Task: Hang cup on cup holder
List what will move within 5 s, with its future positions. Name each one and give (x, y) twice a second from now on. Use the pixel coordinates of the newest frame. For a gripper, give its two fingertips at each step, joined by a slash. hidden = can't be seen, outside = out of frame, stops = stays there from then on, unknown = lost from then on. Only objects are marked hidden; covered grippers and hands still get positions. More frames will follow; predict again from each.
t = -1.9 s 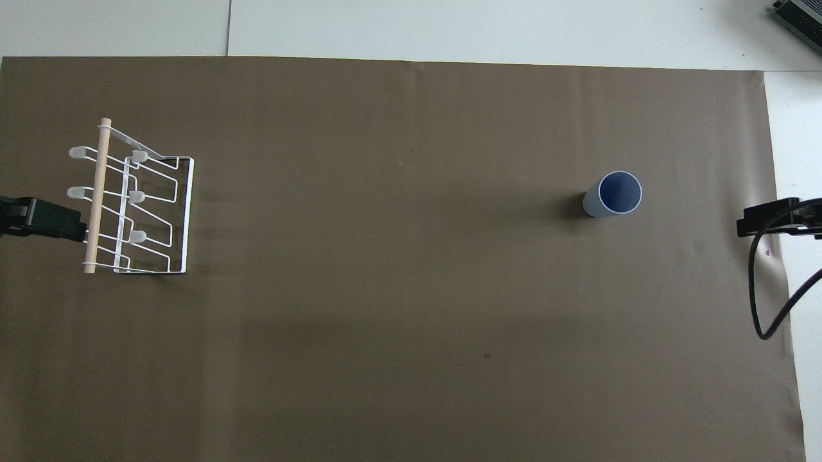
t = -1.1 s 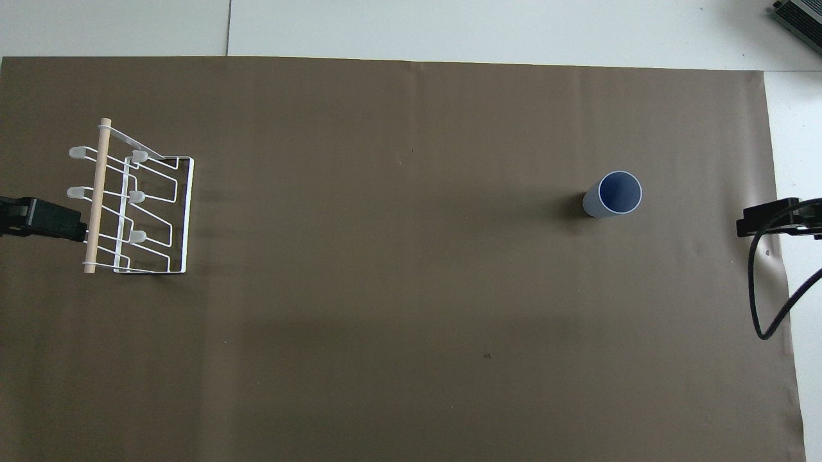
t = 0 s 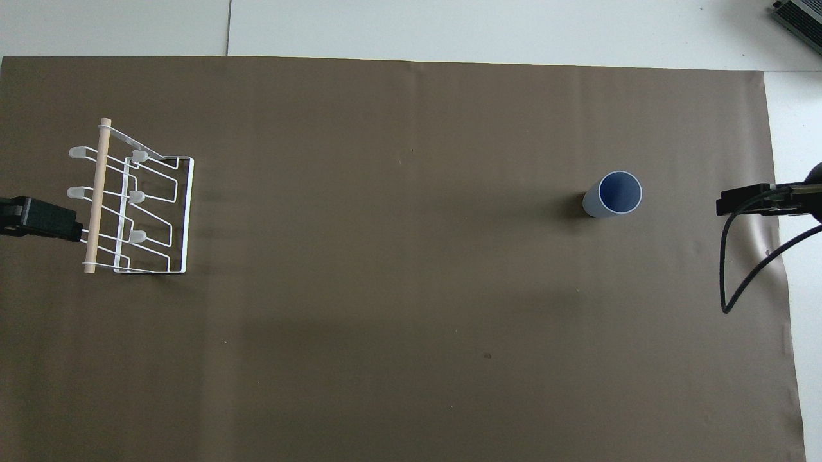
blue plastic cup: (613, 195) (613, 195) (613, 195) (613, 195) (613, 195) (613, 194) (617, 186) (618, 171) (595, 158) (555, 146) (521, 133)
robot's left gripper: (68, 227)/outside (58, 227)/outside (58, 227)/outside (58, 227)/outside (58, 227)/outside (58, 227)/outside (58, 227)/outside (58, 227)/outside (58, 227)/outside (48, 228)/outside (78, 210)/(4, 226)
robot's right gripper: (789, 208)/(722, 207) (739, 184)/(680, 184) (690, 175)/(640, 174) (674, 190)/(626, 194) (660, 190)/(615, 191) (641, 191)/(625, 192) (636, 187)/(633, 187) (647, 166)/(645, 166) (619, 155)/(617, 155) (571, 149)/(570, 149) (546, 139)/(545, 138)

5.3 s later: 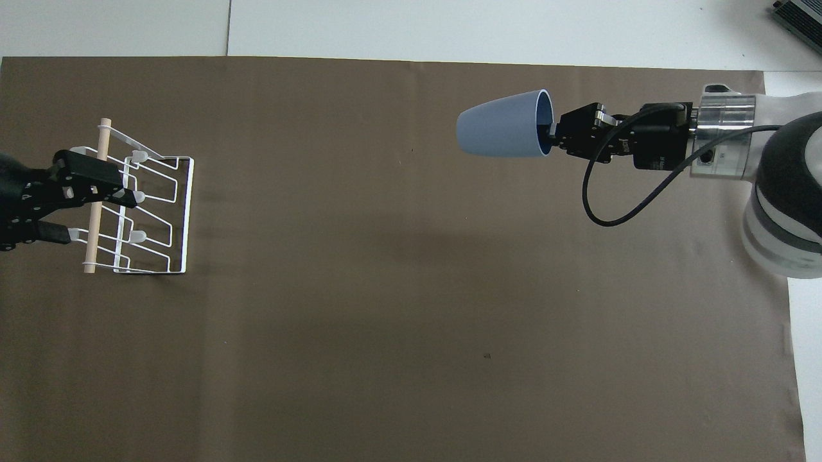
blue plastic cup: (506, 126) (491, 99) (467, 92) (439, 102) (432, 107) (431, 110) stops
robot's left gripper: (125, 195)/(62, 229) (227, 133)/(198, 199) (292, 112)/(285, 188) (342, 86)/(348, 157) (375, 93)/(382, 164) (379, 78)/(389, 151) (401, 76)/(413, 151) (418, 77)/(430, 152) (414, 79)/(426, 152) (413, 84)/(423, 146) (409, 83)/(419, 144)
robot's right gripper: (529, 134)/(528, 133) (509, 114)/(509, 112) (484, 111)/(484, 109) (454, 124)/(455, 122) (451, 128)/(451, 125) (450, 129)/(450, 127) (450, 132)/(450, 130) stops

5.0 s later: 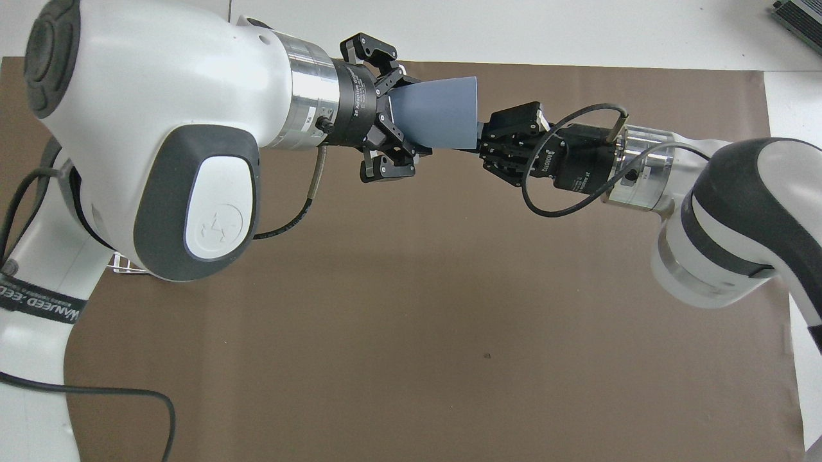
blue plastic cup: (428, 114) (421, 110) (384, 117) (311, 142) (228, 143) (164, 136) (129, 133) (122, 138) (139, 153) (148, 167) (152, 169)
robot's left gripper: (409, 83)/(419, 145) (400, 81)/(410, 140) (364, 86)/(369, 143) (305, 114)/(294, 164) (215, 107)/(193, 149) (156, 100)/(125, 135) (112, 93)/(78, 126) (110, 103)/(75, 133) (127, 118)/(93, 147) (137, 133)/(103, 162) (140, 135)/(106, 163)
robot's right gripper: (450, 136)/(450, 130) (451, 142)/(451, 126) (491, 166)/(481, 131) (555, 171)/(528, 150) (613, 170)/(570, 165) (667, 165)/(613, 171) (742, 178)/(679, 184) (789, 202)/(722, 197) (801, 208)/(733, 201) (821, 216)/(748, 212) (804, 224)/(733, 220)

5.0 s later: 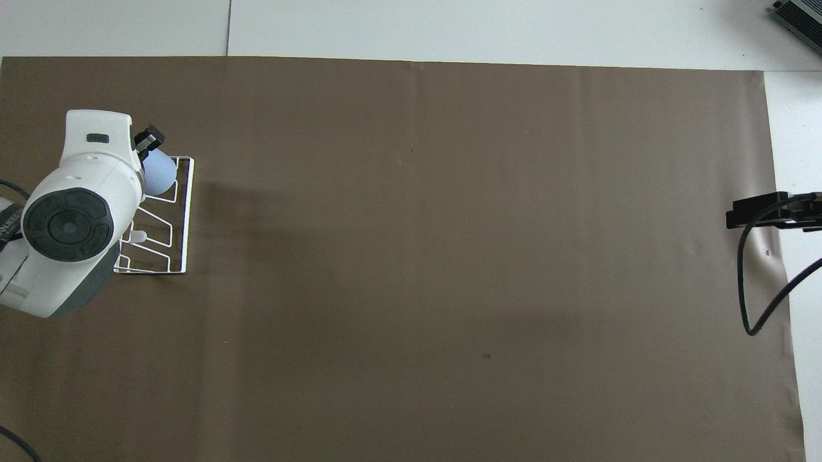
robot's left gripper: (140, 135)/(106, 163) (139, 135)/(106, 163) (139, 135)/(106, 163) (141, 133)/(102, 165) (136, 126)/(96, 158) (148, 125)/(106, 161) (151, 129)/(105, 165) (146, 135)/(93, 163) (119, 155)/(53, 166) (86, 192)/(13, 189) (82, 227)/(8, 224)
robot's right gripper: (804, 224)/(733, 220) (801, 223)/(729, 220) (801, 223)/(729, 220) (801, 223)/(729, 220) (801, 224)/(729, 221) (785, 223)/(714, 222) (784, 225)/(713, 224) (784, 226)/(713, 225) (787, 227)/(716, 226) (816, 235)/(745, 229) (818, 236)/(747, 229)

